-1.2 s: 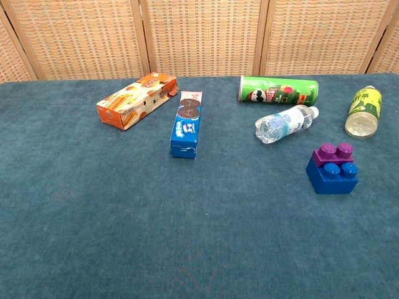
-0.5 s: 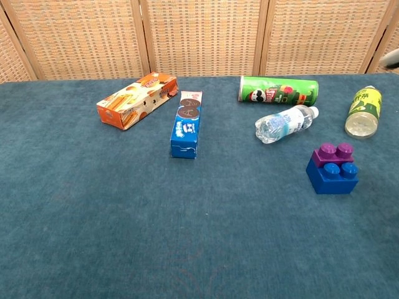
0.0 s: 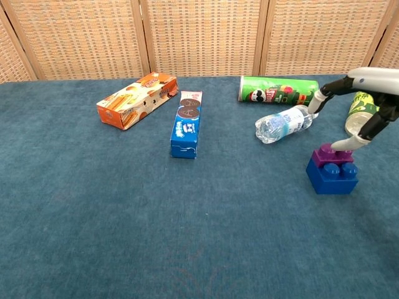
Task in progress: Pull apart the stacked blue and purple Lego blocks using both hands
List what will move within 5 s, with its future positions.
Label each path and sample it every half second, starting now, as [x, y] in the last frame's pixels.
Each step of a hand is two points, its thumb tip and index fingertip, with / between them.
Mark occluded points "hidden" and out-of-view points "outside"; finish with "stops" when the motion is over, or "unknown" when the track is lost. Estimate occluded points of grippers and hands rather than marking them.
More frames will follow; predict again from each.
blue Lego block: [332, 174] [332, 174] [332, 174] [326, 169] [289, 126] [235, 100] [180, 83] [167, 87] [162, 93] [154, 93] [80, 99]
purple Lego block: [333, 155] [333, 155] [333, 154] [327, 149] [296, 102] [246, 79] [195, 64] [182, 67] [175, 72] [185, 68] [227, 72]
left robot hand: outside outside outside outside outside outside [100, 101]/[115, 42] [136, 102]/[146, 55] [160, 107]/[161, 67] [154, 109]/[152, 70] [77, 115]/[82, 74]
right robot hand: [332, 147]/[310, 113] [334, 157]/[318, 130] [338, 158]/[326, 140] [335, 153]/[328, 139] [304, 108]/[300, 91] [253, 85]/[252, 73] [200, 72]/[201, 64] [187, 76]/[188, 69] [181, 81]/[181, 73] [190, 74]/[191, 66] [233, 78]/[234, 68]

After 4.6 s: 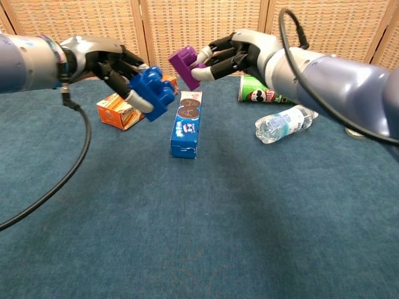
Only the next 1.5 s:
blue Lego block: [152, 93] [62, 100] [48, 139] [19, 153]
purple Lego block: [187, 67] [237, 73] [264, 164] [295, 196]
left robot hand: [152, 109]/[150, 70] [58, 116]/[65, 75] [26, 136]/[51, 85] outside
right robot hand: [192, 73]/[193, 64] [243, 79]/[244, 69] [282, 140]/[260, 98] [349, 113]/[322, 39]

